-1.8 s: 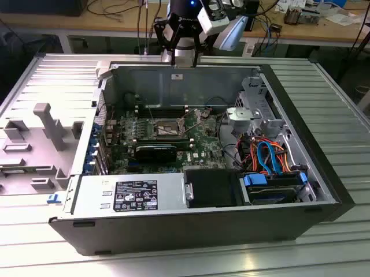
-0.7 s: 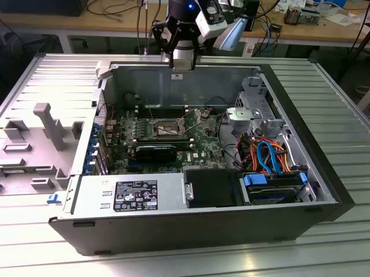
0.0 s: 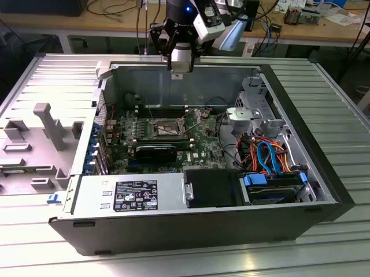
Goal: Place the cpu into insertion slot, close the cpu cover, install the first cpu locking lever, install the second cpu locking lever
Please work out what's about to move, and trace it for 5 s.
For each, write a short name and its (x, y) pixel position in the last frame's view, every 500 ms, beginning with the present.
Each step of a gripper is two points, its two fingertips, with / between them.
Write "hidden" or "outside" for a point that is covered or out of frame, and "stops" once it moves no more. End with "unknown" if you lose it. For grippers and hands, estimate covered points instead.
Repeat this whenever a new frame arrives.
silver CPU chip: (180, 68) (179, 69) (178, 71) (177, 73) (177, 74) (177, 74) (177, 75) stops
gripper: (189, 70)/(171, 69) (188, 71)/(170, 71) (186, 73)/(168, 73) (186, 75)/(168, 75) (186, 76)/(168, 76) (186, 77)/(168, 77) (186, 78)/(168, 77) stops

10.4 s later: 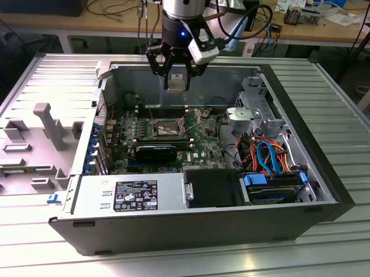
silver CPU chip: (177, 86) (177, 87) (177, 87) (177, 88) (177, 88) (177, 89) (177, 91) stops
gripper: (185, 88)/(167, 88) (185, 89)/(167, 88) (185, 89)/(167, 89) (185, 90)/(167, 89) (185, 90)/(167, 90) (185, 91)/(167, 90) (185, 92)/(167, 91) (185, 93)/(167, 93) stops

